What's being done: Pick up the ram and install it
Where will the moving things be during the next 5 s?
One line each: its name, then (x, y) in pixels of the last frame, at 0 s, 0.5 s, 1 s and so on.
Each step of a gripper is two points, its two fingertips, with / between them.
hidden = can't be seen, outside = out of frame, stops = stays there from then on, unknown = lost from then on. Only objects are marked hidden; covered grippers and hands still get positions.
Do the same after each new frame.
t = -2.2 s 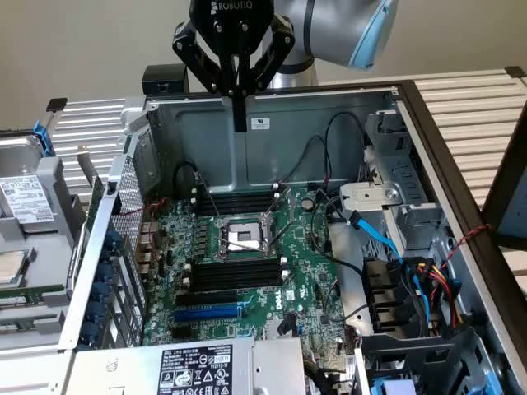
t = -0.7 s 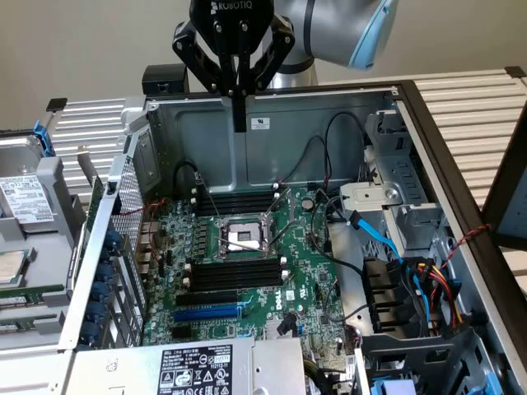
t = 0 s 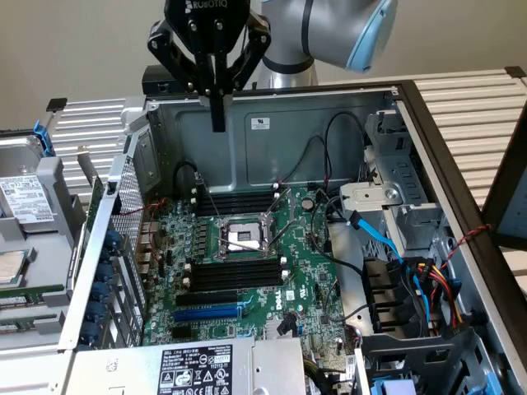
black Robotiq gripper: (216, 131)/(222, 131) (197, 131)/(203, 131) (177, 132)/(184, 132) (157, 133)/(164, 133) (137, 133)/(144, 133) (119, 134)/(125, 134) (101, 135)/(107, 134) (81, 136)/(87, 135) (60, 137)/(66, 137) (39, 139)/(46, 138) (18, 140)/(25, 140)

